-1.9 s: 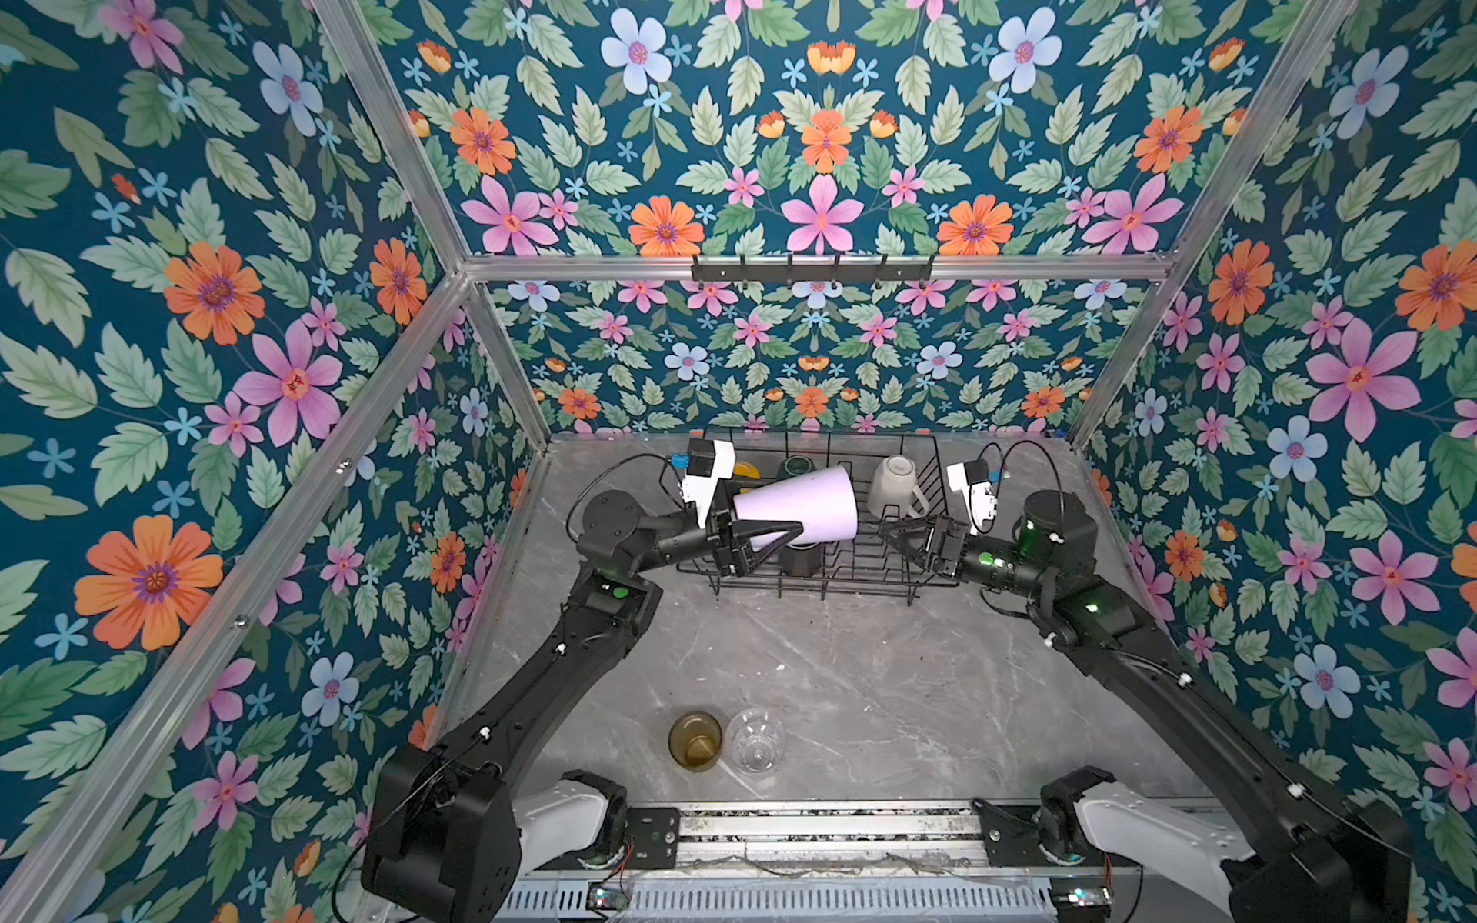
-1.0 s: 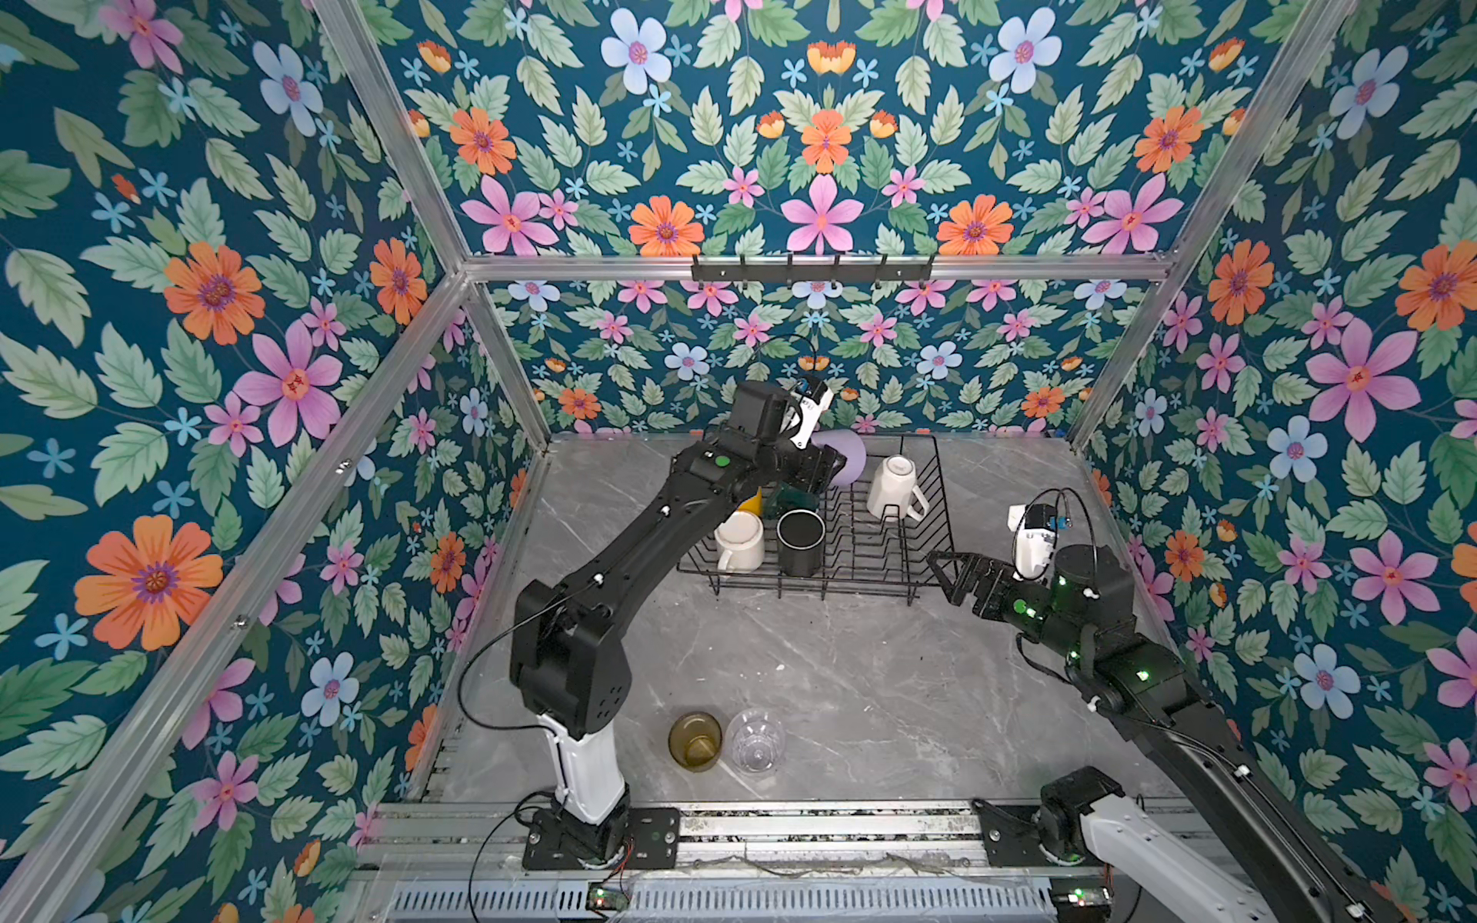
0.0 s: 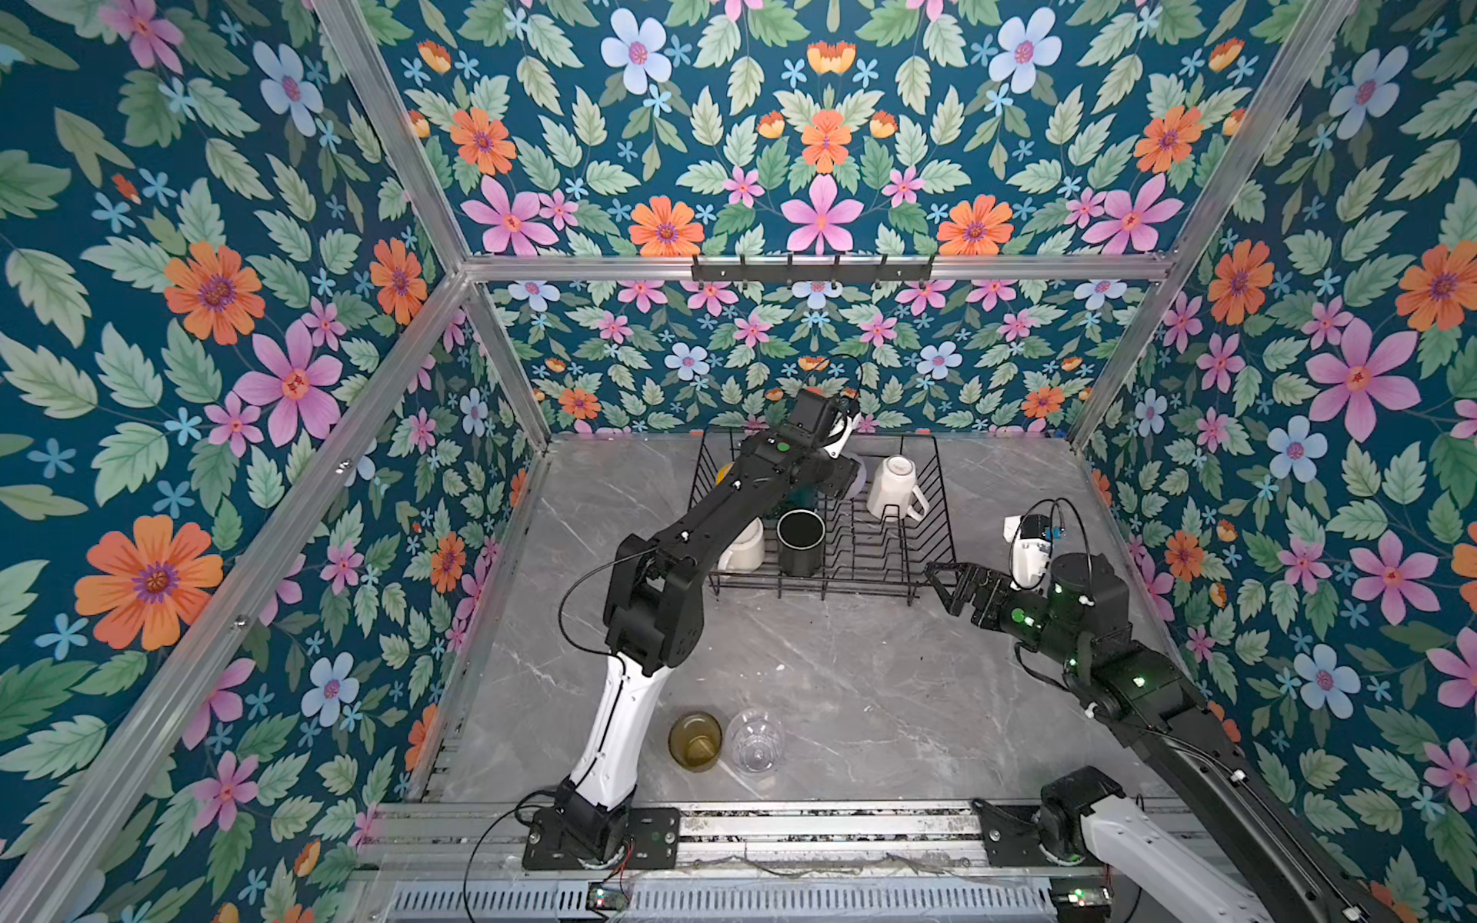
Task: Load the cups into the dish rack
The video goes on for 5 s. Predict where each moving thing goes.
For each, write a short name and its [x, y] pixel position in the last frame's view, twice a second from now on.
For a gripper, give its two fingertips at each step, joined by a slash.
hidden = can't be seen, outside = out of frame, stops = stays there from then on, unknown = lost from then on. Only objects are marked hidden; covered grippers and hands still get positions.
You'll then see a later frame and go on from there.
clear glass cup: [752, 738] [752, 738] [752, 738] [752, 738] [752, 738] [752, 738] [755, 738] [767, 733] [780, 729] [847, 630] [891, 554]
robot's left gripper: [824, 460]/[855, 478] [828, 468]/[857, 486] [828, 467]/[867, 492] [816, 454]/[862, 482] [701, 448]/[757, 450] [653, 483]/[708, 472] [641, 490]/[695, 476] [637, 492]/[691, 478] [637, 493]/[691, 479] [712, 475]/[753, 489] [798, 500]/[820, 547]
robot's right gripper: [926, 568]/[967, 580] [924, 568]/[964, 580] [921, 567]/[960, 580] [922, 563]/[960, 575] [868, 602]/[908, 599] [785, 696]/[817, 678] [769, 727]/[793, 712] [777, 731]/[791, 722] [799, 713]/[802, 711] [873, 635]/[876, 635] [911, 563]/[912, 564]

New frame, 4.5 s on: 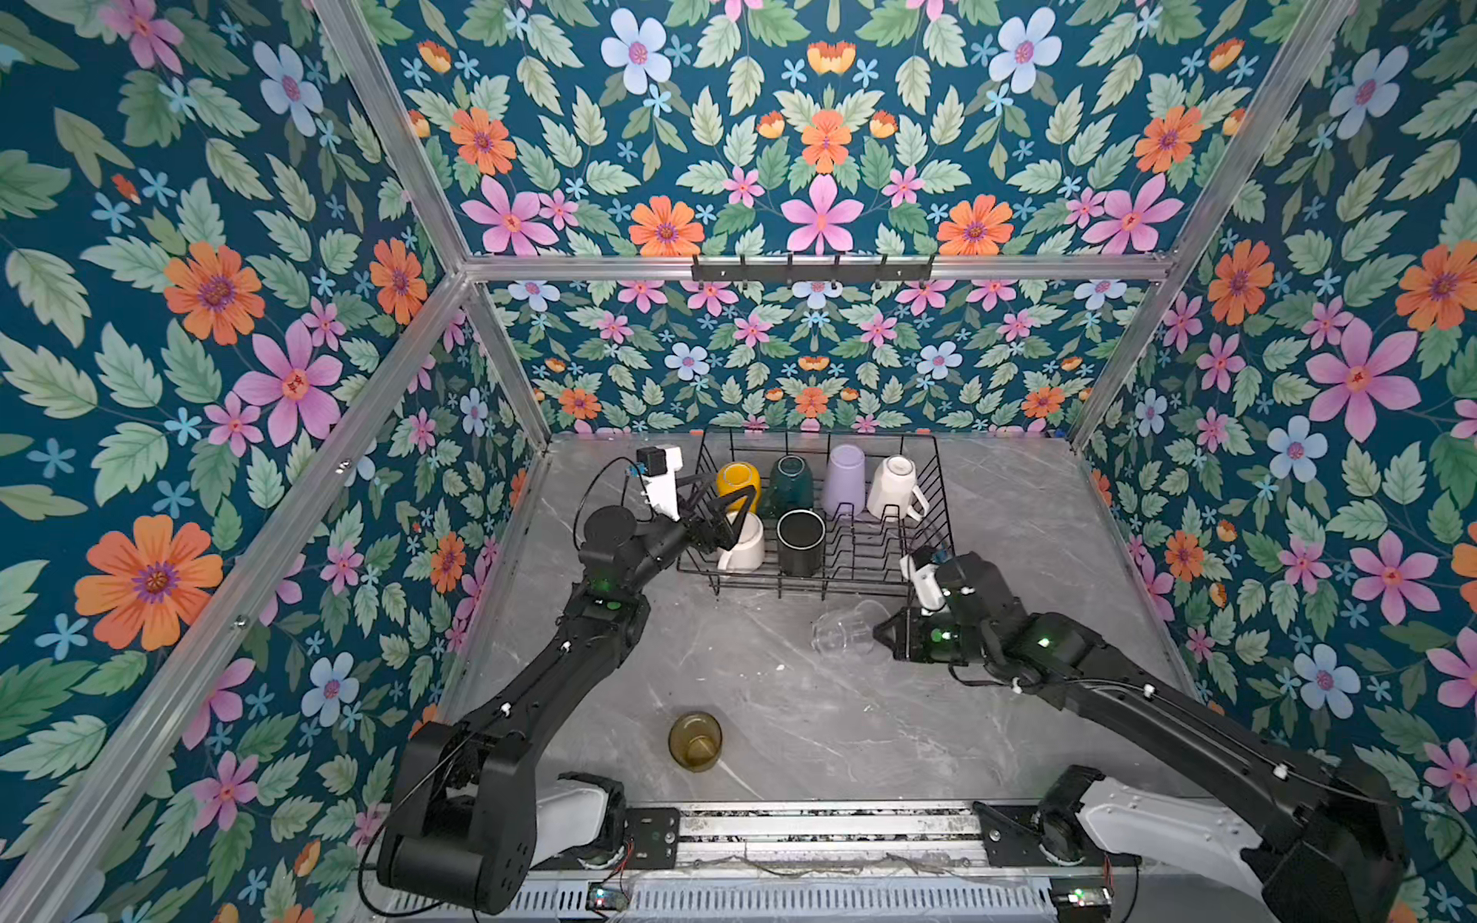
clear glass cup: [847, 630] [891, 554] [886, 545] [874, 550] [861, 555] [859, 552] [857, 543] [853, 524] [849, 505] stops
robot's left gripper: [712, 475]/[753, 489] [798, 500]/[820, 547] [831, 524]/[844, 576] [852, 523]/[858, 578] [865, 525]/[865, 578] [871, 528]/[866, 576] [871, 531]/[867, 566] [871, 531]/[865, 574] [863, 497]/[875, 538] [848, 480]/[881, 508] [837, 490]/[871, 518]
robot's right gripper: [873, 635]/[876, 635] [911, 563]/[912, 564] [900, 547]/[900, 549] [884, 553]/[884, 554] [868, 557]/[868, 558] [865, 555]/[865, 556] [864, 550]/[864, 551] [866, 548]/[866, 554] [914, 541]/[926, 552] [952, 563]/[985, 579] [952, 568]/[987, 584]

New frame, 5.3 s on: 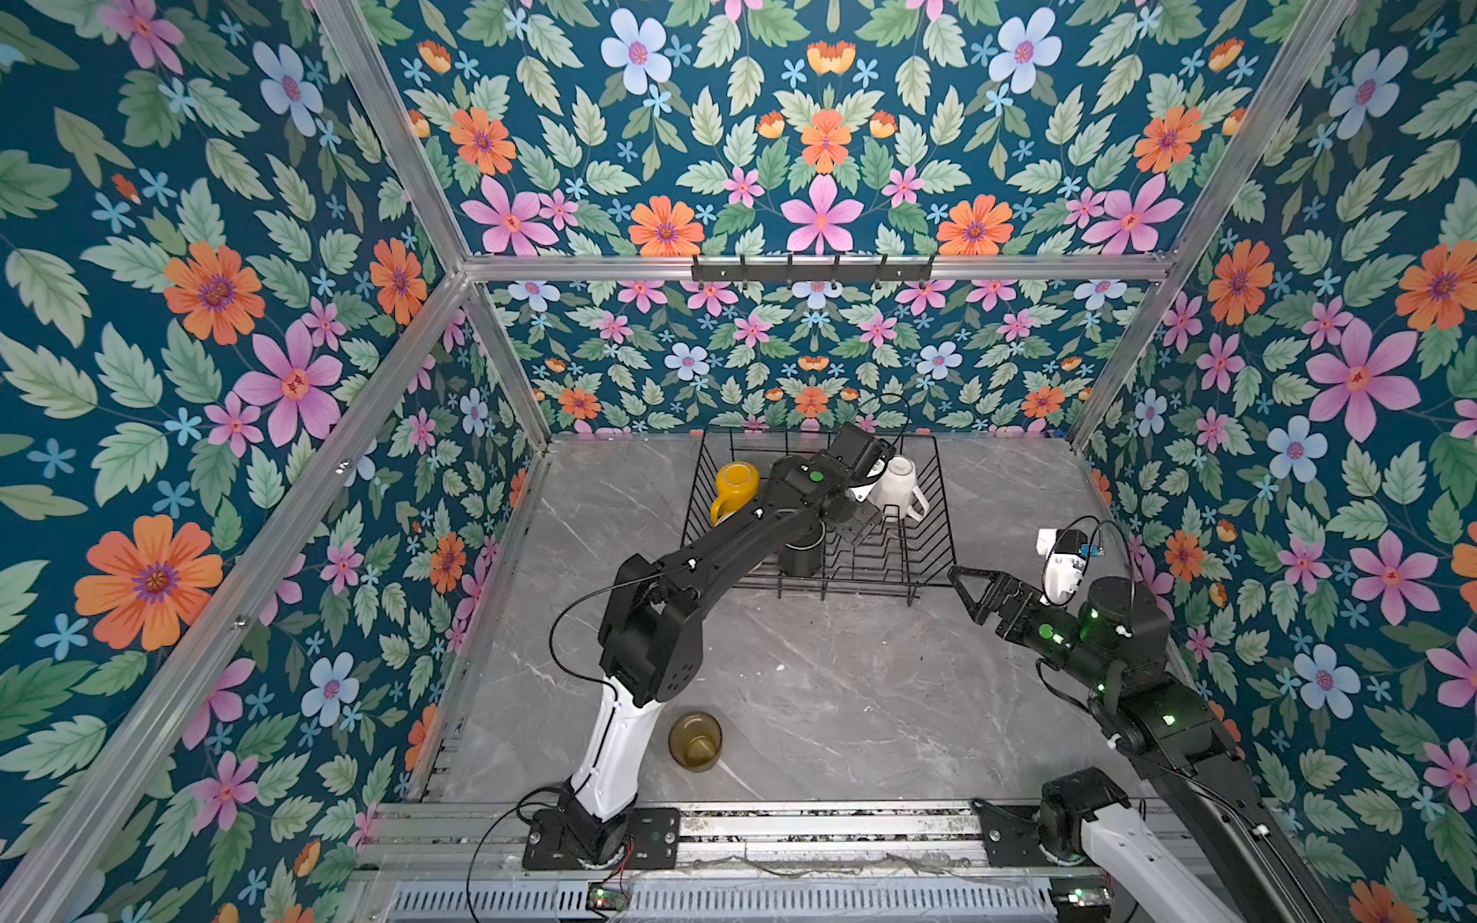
amber glass cup: [695, 738] [695, 738] [695, 738] [695, 738] [695, 738] [695, 738] [695, 738] [695, 738] [695, 738] [697, 738] [726, 709]
robot's left gripper: [835, 498]/[868, 526] [835, 506]/[866, 533] [836, 514]/[866, 541] [833, 513]/[869, 545] [814, 479]/[860, 509] [712, 465]/[766, 469] [653, 583]/[703, 580] [665, 701]/[707, 703] [653, 733]/[694, 736] [665, 743]/[691, 745] [697, 729]/[700, 729]
robot's right gripper: [950, 572]/[984, 587] [948, 575]/[981, 591] [946, 573]/[978, 590] [944, 573]/[977, 590] [945, 573]/[975, 587] [887, 599]/[926, 602] [881, 595]/[923, 595] stops

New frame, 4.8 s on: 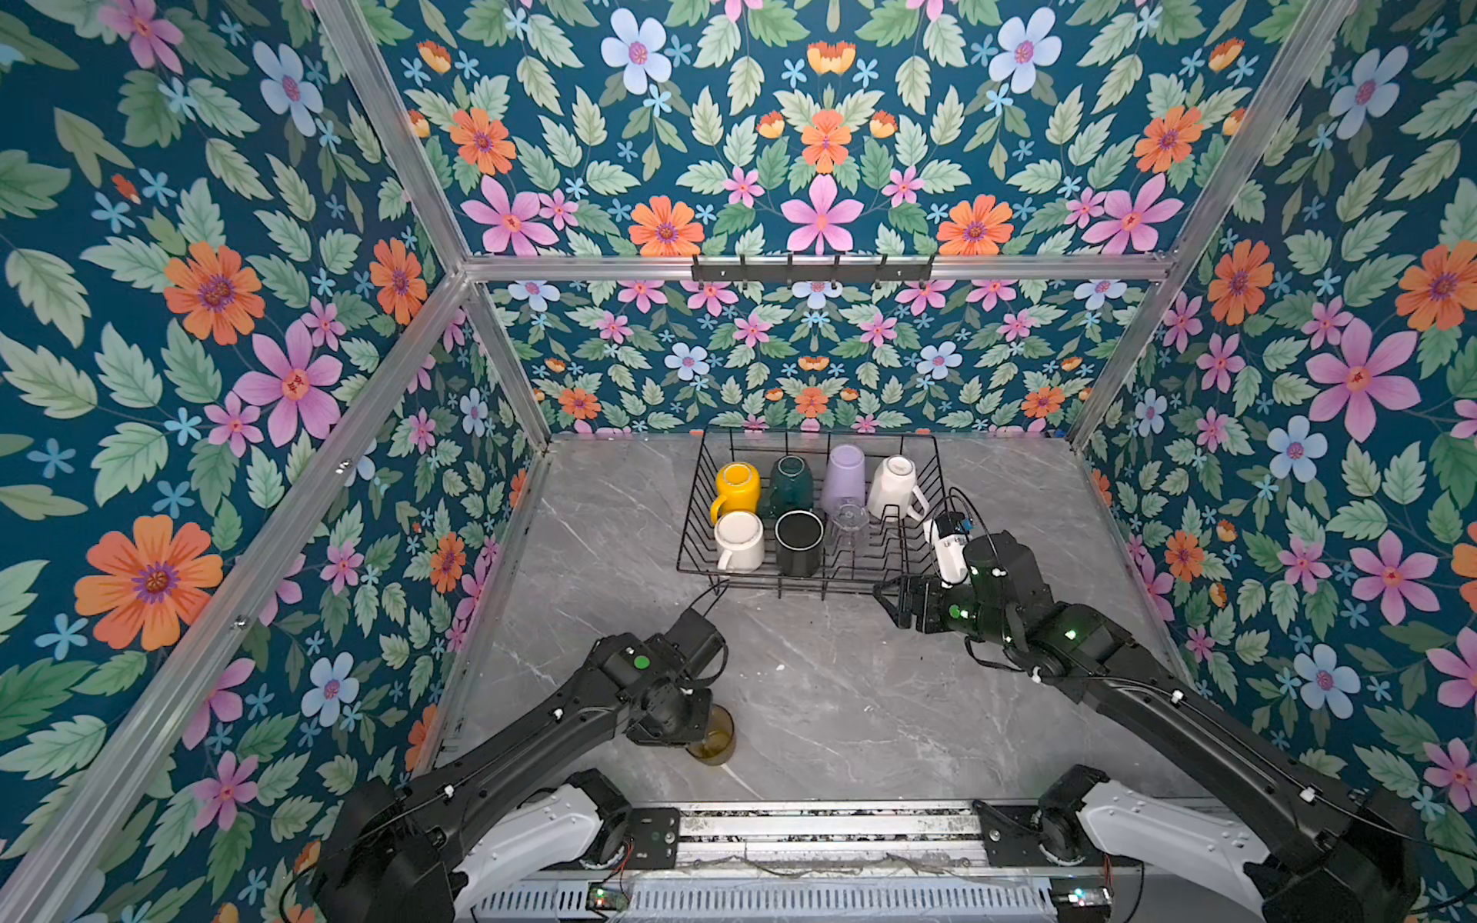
amber glass cup: [709, 734] [762, 660] [832, 582] [865, 554] [868, 557] [868, 558] [866, 560] [865, 561] [871, 559] [902, 550] [932, 539]
robot's left gripper: [688, 738]/[691, 739] [744, 662]/[747, 662] [835, 553]/[837, 554] [851, 547]/[851, 548] [854, 549]/[855, 549] [855, 552]/[855, 553] [854, 554]/[854, 554] [854, 554]/[855, 555] [854, 551]/[858, 556] [822, 525]/[836, 536] [732, 501]/[777, 508]
robot's right gripper: [874, 592]/[915, 590] [878, 592]/[920, 590] [924, 572]/[950, 576] [905, 561]/[916, 565] [886, 554]/[891, 559] [861, 556]/[866, 559] [859, 557]/[861, 560] [858, 558]/[862, 561] [863, 555]/[868, 558] [901, 543]/[909, 545] [926, 537]/[955, 540]

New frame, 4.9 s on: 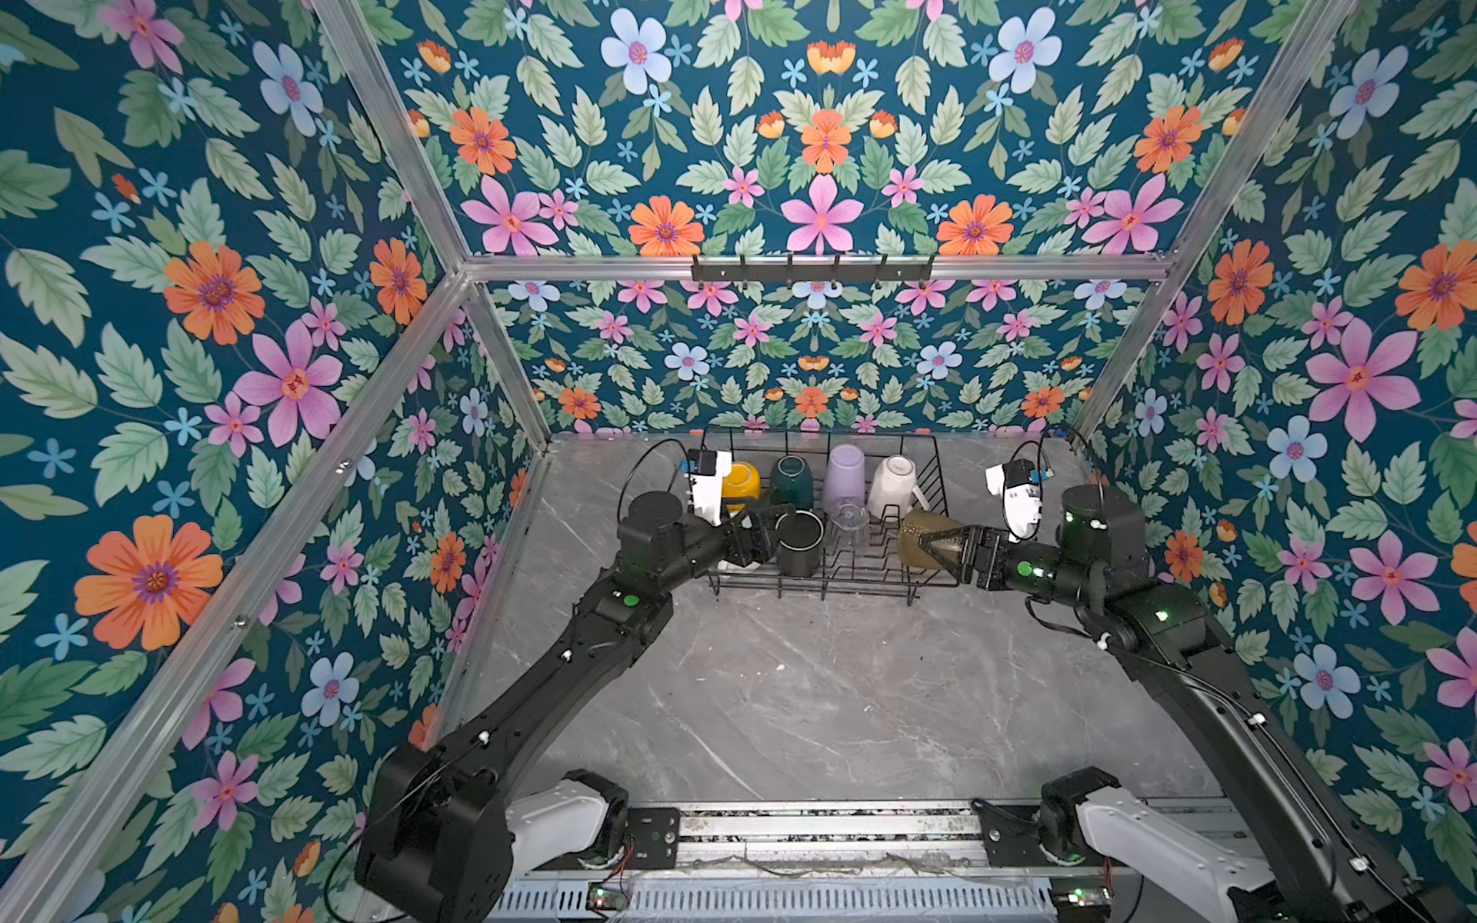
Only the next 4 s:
amber glass cup: [932, 542] [932, 526] [911, 526] [896, 537] stops
robot's left gripper: [757, 501]/[795, 510] [680, 509]/[737, 508] [665, 509]/[724, 507] [654, 513]/[715, 511] [648, 513]/[710, 510] [642, 515]/[705, 512] [616, 531]/[682, 525] [570, 578]/[633, 565] [578, 575]/[637, 564]
robot's right gripper: [923, 540]/[947, 543] [927, 526]/[962, 526] [901, 528]/[936, 524] [884, 543]/[917, 536] [882, 548]/[914, 541] [876, 542]/[923, 533] [924, 534]/[982, 528] [983, 570]/[1044, 579] [981, 576]/[1038, 580]

